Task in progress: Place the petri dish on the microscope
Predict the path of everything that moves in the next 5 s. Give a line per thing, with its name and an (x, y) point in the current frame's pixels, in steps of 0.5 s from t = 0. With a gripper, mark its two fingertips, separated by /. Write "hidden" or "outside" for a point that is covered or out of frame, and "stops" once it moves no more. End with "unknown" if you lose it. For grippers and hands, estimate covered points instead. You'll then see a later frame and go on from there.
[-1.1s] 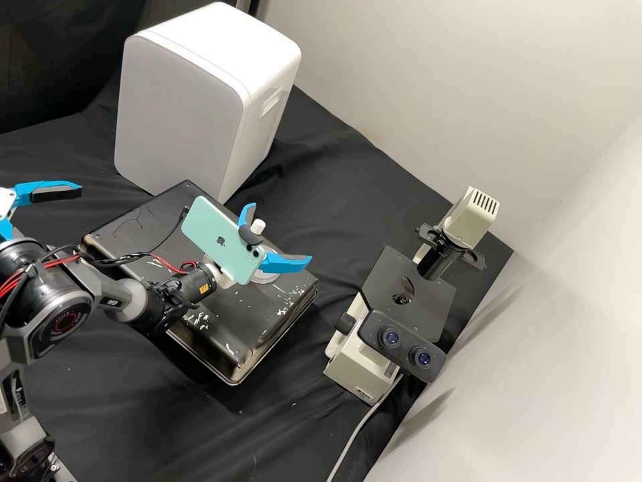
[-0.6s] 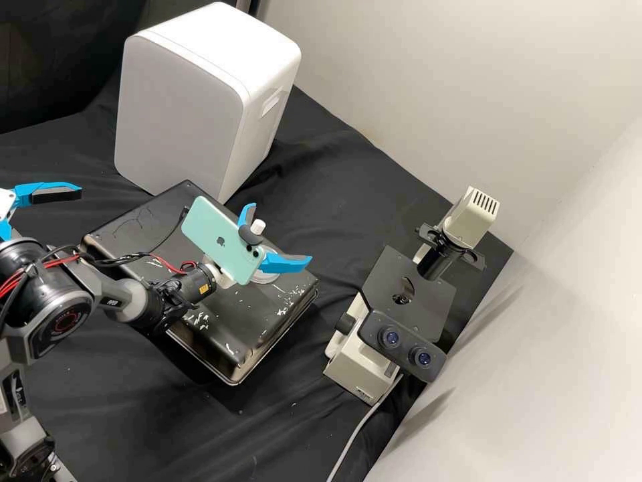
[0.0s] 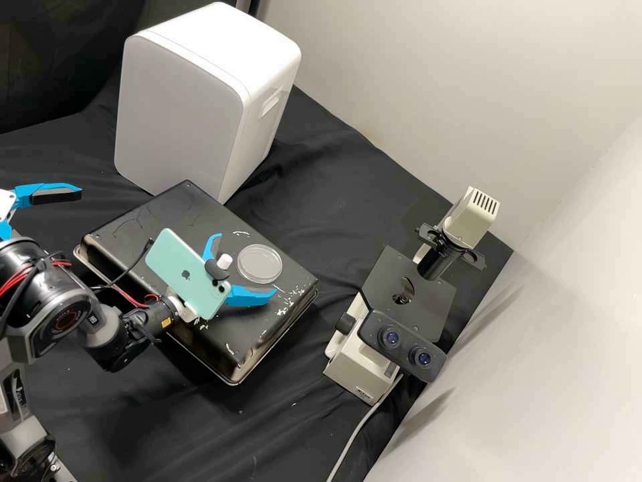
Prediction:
clear round petri dish: (260, 263) (260, 263) (260, 263) (260, 263) (260, 263) (260, 262) (260, 262) (269, 266) (285, 274) (301, 282) (320, 282)
right gripper: (221, 235)/(277, 290) (225, 238)/(280, 293) (234, 235)/(286, 287) (238, 233)/(289, 285) (241, 233)/(289, 282) (245, 235)/(287, 277) (248, 237)/(285, 273) (259, 241)/(294, 278) (277, 248)/(310, 288) (294, 255)/(325, 298) (313, 255)/(344, 297)

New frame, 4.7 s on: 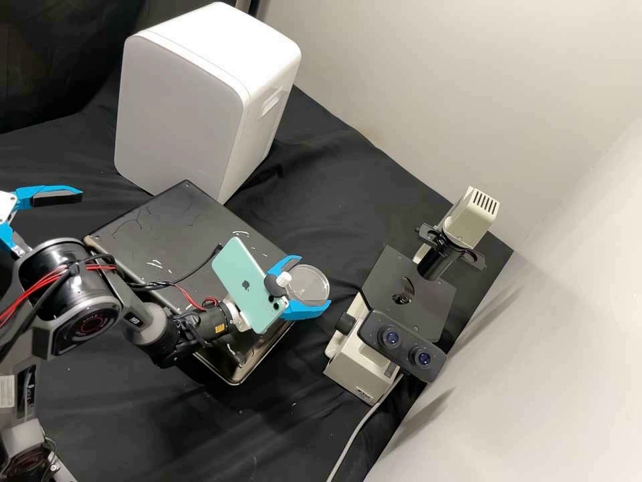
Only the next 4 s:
clear round petri dish: (307, 285) (327, 279) (347, 274) (366, 270) (381, 273) (393, 276) (396, 276) (399, 278) (402, 279)
right gripper: (301, 258)/(331, 301) (321, 253)/(351, 295) (341, 248)/(371, 288) (359, 245)/(390, 284) (374, 248)/(405, 287) (386, 251)/(417, 289) (389, 251)/(420, 287) (387, 250)/(423, 294) (385, 249)/(427, 303)

